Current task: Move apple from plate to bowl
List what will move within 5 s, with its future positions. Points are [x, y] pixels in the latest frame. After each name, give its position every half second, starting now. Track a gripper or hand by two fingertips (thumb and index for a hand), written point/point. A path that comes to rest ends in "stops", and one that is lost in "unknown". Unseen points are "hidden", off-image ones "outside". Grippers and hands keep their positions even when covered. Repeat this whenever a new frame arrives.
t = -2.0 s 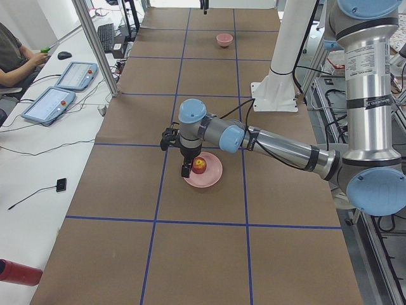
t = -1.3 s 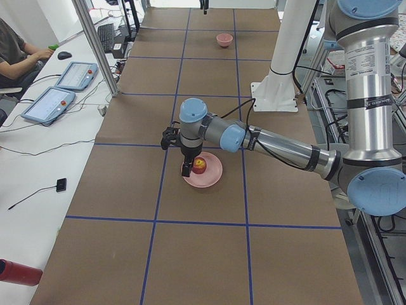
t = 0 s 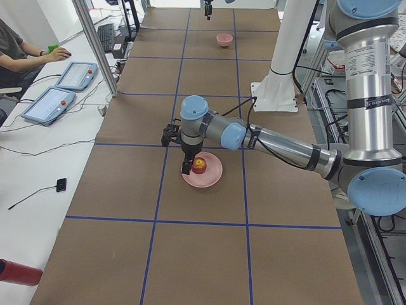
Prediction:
small pink bowl: [225, 40] [225, 40] [225, 40] [225, 40] [224, 41] [220, 43] [202, 57] [190, 69] [186, 80] [183, 89] [183, 91]
human hand on the right: [65, 57]/[71, 54] [65, 57]/[71, 54] [65, 57]/[71, 54] [65, 57]/[70, 53] [74, 46]/[79, 44] [82, 36]/[87, 34] [81, 33]/[86, 31] [78, 36]/[83, 34] [71, 47]/[77, 44] [62, 56]/[68, 53] [43, 51]/[46, 54]
robot's right gripper: [208, 22]/[206, 18] [216, 29]/[213, 25] [220, 35]/[217, 30] [223, 40]/[220, 36] [222, 41]/[221, 40] [219, 41]/[219, 41] [200, 54]/[200, 53] [188, 73]/[188, 72] [186, 83]/[186, 83] [185, 87]/[185, 87] [185, 87]/[187, 85]

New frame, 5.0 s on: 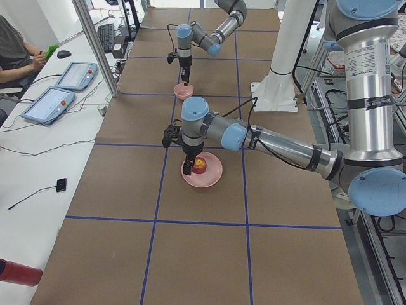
red-yellow apple: [199, 165] [199, 165] [199, 165] [199, 165] [199, 165] [198, 158] [195, 143] [193, 127] [192, 107] [192, 85] [189, 82]
robot's left gripper: [188, 174]/[194, 156] [193, 170]/[197, 153] [197, 163]/[202, 148] [196, 164]/[202, 150] [192, 168]/[199, 155] [193, 172]/[200, 159] [196, 173]/[202, 161] [195, 156]/[200, 144] [192, 108]/[196, 100] [191, 88]/[194, 81] [186, 87]/[189, 79]
robot's right gripper: [185, 87]/[187, 85] [187, 62]/[191, 58] [196, 35]/[198, 31] [200, 23]/[201, 19] stops

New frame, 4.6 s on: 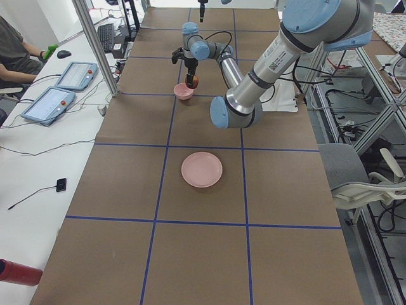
red-yellow apple: [192, 81] [189, 82] [186, 84] [183, 85] [183, 87] stops
robot's left gripper: [191, 87]/[193, 80] [186, 87]/[188, 80] [185, 89]/[187, 81] [182, 91]/[185, 83] [182, 92]/[184, 83] [185, 94]/[187, 84] [184, 109]/[190, 99] [177, 151]/[185, 138] [179, 181]/[186, 165] [178, 182]/[185, 166] [177, 178]/[184, 162]
robot's right gripper: [201, 24]/[201, 20] [201, 25]/[201, 20] [201, 25]/[201, 21] [201, 26]/[201, 21] [201, 26]/[202, 21] [201, 26]/[202, 22] [201, 26]/[201, 22] [201, 26]/[201, 21] [202, 22]/[202, 16] [205, 18]/[205, 13] [206, 18]/[206, 13]

